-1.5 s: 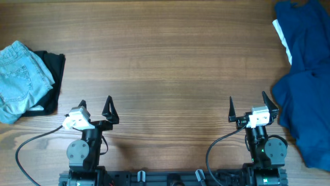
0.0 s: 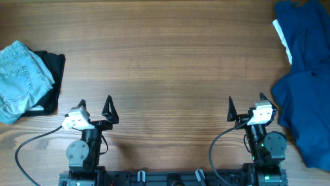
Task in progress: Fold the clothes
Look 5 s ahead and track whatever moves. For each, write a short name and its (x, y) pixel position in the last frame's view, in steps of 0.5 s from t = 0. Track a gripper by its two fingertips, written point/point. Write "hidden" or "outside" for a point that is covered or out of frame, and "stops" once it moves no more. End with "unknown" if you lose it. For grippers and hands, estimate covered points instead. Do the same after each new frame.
blue t-shirt: (307, 85) (307, 85) (307, 85) (307, 85) (307, 85) (307, 85) (305, 80) (276, 74) (247, 70) (241, 71) (234, 70)
robot's left gripper: (84, 100)/(108, 96) (80, 97)/(106, 92) (80, 88)/(107, 79) (86, 87)/(112, 79) (86, 87)/(112, 79) (86, 87)/(112, 79) (86, 87)/(112, 79) (86, 87)/(112, 79) (95, 85)/(119, 79) (131, 86)/(151, 84) (167, 96)/(176, 92)
robot's right gripper: (231, 97)/(259, 93) (232, 87)/(260, 84) (232, 71)/(260, 67) (263, 81)/(285, 89) (271, 90)/(288, 99) (287, 93)/(288, 93) (267, 66)/(267, 66) (198, 71)/(198, 70) (149, 70)/(164, 59) (225, 61)/(253, 62) (235, 68)/(263, 72)

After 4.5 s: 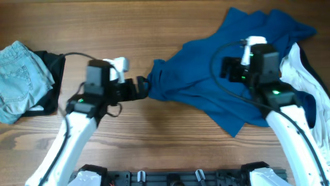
blue t-shirt: (241, 71) (234, 70) (192, 64) (136, 58) (136, 58) (136, 58) (137, 61) (138, 64) (138, 64) (137, 63) (135, 61)
robot's left gripper: (131, 86)/(151, 84) (167, 96)/(176, 92) (90, 32)/(92, 30) (114, 92)/(134, 76) (120, 112)/(134, 104) (131, 116)/(139, 111) (158, 138)/(158, 138) (126, 128)/(141, 120) (121, 130)/(132, 122) (111, 130)/(111, 130) (85, 115)/(85, 115)
robot's right gripper: (225, 61)/(253, 62) (235, 68)/(263, 72) (235, 72)/(263, 75) (233, 77)/(260, 81) (236, 78)/(262, 83) (240, 82)/(259, 85) (240, 82)/(258, 86) (240, 82)/(259, 86) (240, 82)/(259, 86) (236, 83)/(256, 86) (241, 79)/(241, 79)

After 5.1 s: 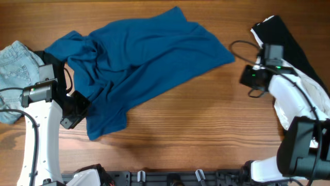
blue t-shirt: (134, 61) (134, 61) (134, 61) (134, 61) (134, 61) (134, 61) (134, 61) (156, 58) (212, 77) (233, 93) (226, 96)
black and white garment: (300, 87) (302, 89) (304, 92) (305, 94) (309, 100) stops
robot's left gripper: (85, 115)/(85, 115) (85, 115)/(85, 115) (85, 115)/(85, 115) (85, 115)/(85, 115) (85, 115)/(85, 115) (85, 116)/(85, 116) (85, 116)/(85, 116) (72, 84)/(72, 84) (20, 44)/(20, 44) (76, 52)/(86, 45) (136, 68)/(155, 60)
robot's right gripper: (250, 80)/(250, 80) (263, 77)/(263, 77) (267, 62)/(267, 62) (309, 77)/(309, 77) (261, 53)/(272, 57) (222, 58)/(233, 63) (223, 60)/(223, 60) (266, 30)/(266, 30) outside (318, 33)/(318, 33) (316, 36)/(317, 36)

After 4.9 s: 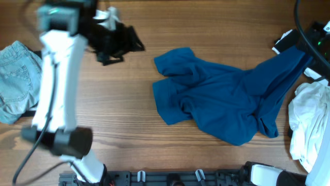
blue t-shirt: (226, 96) (226, 96) (227, 96) (227, 96) (227, 91) (227, 90) (218, 80) (197, 59) (200, 63) stops
robot's left gripper: (127, 61)/(146, 52) (142, 88)/(162, 83) (159, 103)/(173, 101) (164, 98)/(164, 98) (99, 32)/(99, 32) (143, 84)/(161, 76) (165, 87)/(165, 87) (100, 57)/(118, 43) (126, 76)/(140, 70) (133, 76)/(143, 72) (138, 71)/(138, 71)
robot's right gripper: (315, 35)/(315, 35) (318, 36)/(318, 36) (320, 36)/(320, 36) (321, 36)/(321, 36) (316, 20)/(316, 20) (310, 24)/(310, 24) (309, 25)/(310, 25) (304, 29)/(304, 29) (301, 31)/(302, 31) stops

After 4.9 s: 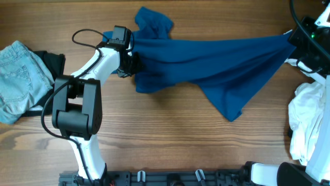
blue t-shirt: (200, 63) (198, 61) (166, 65) (160, 76) (167, 68) (172, 45) (153, 11) (171, 43) (177, 65) (175, 73) (173, 71)
robot's left gripper: (138, 70)/(138, 70) (105, 51)/(105, 51) (39, 32)/(39, 32) (30, 40)/(30, 40) (30, 38)/(30, 38) outside outside (116, 72)/(116, 72) (106, 100)/(106, 100) (89, 94)/(109, 84) (89, 64)/(104, 54)
robot's right gripper: (301, 31)/(301, 31) (301, 33)/(301, 33) (323, 31)/(323, 31) outside outside outside outside (273, 68)/(273, 68) (281, 104)/(281, 104) (282, 101)/(282, 101) (282, 100)/(282, 100)

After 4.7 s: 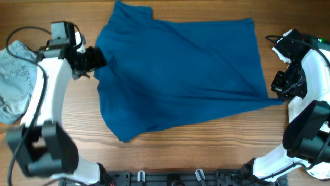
blue t-shirt: (174, 73) (172, 69) (170, 64) (170, 64) (170, 64) (168, 67) (168, 68) (169, 69) (169, 70) (170, 64) (172, 58)
robot's left gripper: (86, 69)/(105, 60) (98, 61)/(107, 55) (77, 32)/(85, 25) (86, 81)/(101, 67) (85, 80)/(85, 80) (78, 98)/(93, 83) (106, 117)/(122, 109) (117, 121)/(125, 118) (108, 116)/(108, 116) (106, 105)/(106, 105) (109, 74)/(109, 74)
robot's right gripper: (282, 100)/(282, 100) (282, 100)/(282, 100) (281, 100)/(281, 100) (280, 99)/(281, 99) (280, 99)/(280, 99) (280, 99)/(280, 99) (279, 99)/(280, 99) (279, 99)/(280, 99) (279, 101)/(279, 101) (281, 90)/(281, 90) (273, 62)/(273, 62)

